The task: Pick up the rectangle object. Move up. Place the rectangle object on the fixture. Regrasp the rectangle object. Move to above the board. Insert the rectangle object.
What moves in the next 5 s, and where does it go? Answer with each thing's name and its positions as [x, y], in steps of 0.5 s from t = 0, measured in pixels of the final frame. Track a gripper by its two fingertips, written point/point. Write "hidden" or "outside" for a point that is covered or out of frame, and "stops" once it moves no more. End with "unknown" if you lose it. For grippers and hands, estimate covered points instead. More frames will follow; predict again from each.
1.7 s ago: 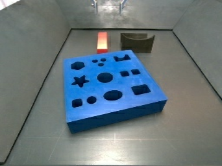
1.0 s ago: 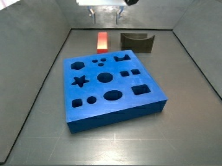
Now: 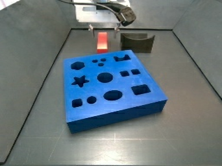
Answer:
red rectangular block: [102, 43] [102, 43] [103, 43] [102, 43] [102, 43] [102, 34] [102, 25] [103, 16] [107, 14] [112, 12] [123, 17]
gripper: [114, 38]/[96, 38] [113, 43]/[95, 43] [108, 44]/[100, 44] [108, 44]/[99, 44] [108, 44]/[99, 43] [109, 36]/[100, 36] [109, 28]/[100, 28] [110, 18]/[100, 18] [109, 5]/[99, 5] [118, 10]/[107, 11] [129, 18]/[118, 19]

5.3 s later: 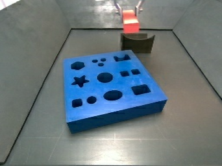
red rectangular block: [130, 21] [143, 15] [142, 1] [143, 0] [140, 3] [139, 14] [138, 30] [139, 36] stops
gripper: [136, 21]/[125, 23] [147, 14]/[136, 16] [147, 4]/[136, 5] [147, 4]/[136, 5] [147, 5]/[136, 5] [143, 20]/[133, 19] [142, 35]/[133, 35] [147, 38]/[130, 38] [151, 29]/[130, 28] [155, 12]/[132, 12] outside

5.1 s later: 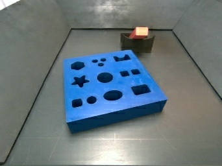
red rectangular block: [137, 37] [137, 37] [137, 37] [137, 37] [137, 37] [137, 37] [137, 37] [137, 37] [138, 33] [141, 23] [143, 13]
gripper: outside outside outside outside outside outside outside [154, 18]/[131, 19] [152, 33]/[130, 34] [145, 37]/[135, 38] [149, 20]/[139, 21]

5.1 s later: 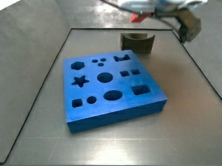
red rectangular block: [143, 11] hidden hidden hidden hidden [105, 0] [105, 0] [113, 0] [132, 7] [145, 23] [148, 36]
gripper: [150, 16]/[139, 17] outside outside outside outside outside outside outside outside [164, 4]/[142, 6] [162, 25]/[143, 27]

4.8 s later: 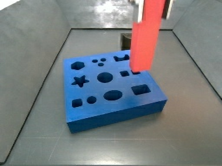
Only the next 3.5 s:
red rectangular block: [147, 32] [150, 42] [150, 53] [148, 57] [147, 60] [148, 61] [147, 60] [142, 70]
gripper: [162, 19]/[142, 21] [164, 33]/[145, 36] [163, 47]/[146, 50] [161, 50]/[144, 53] [159, 54]/[142, 57] [160, 55]/[143, 58] [160, 54]/[143, 57] [154, 62]/[138, 65]

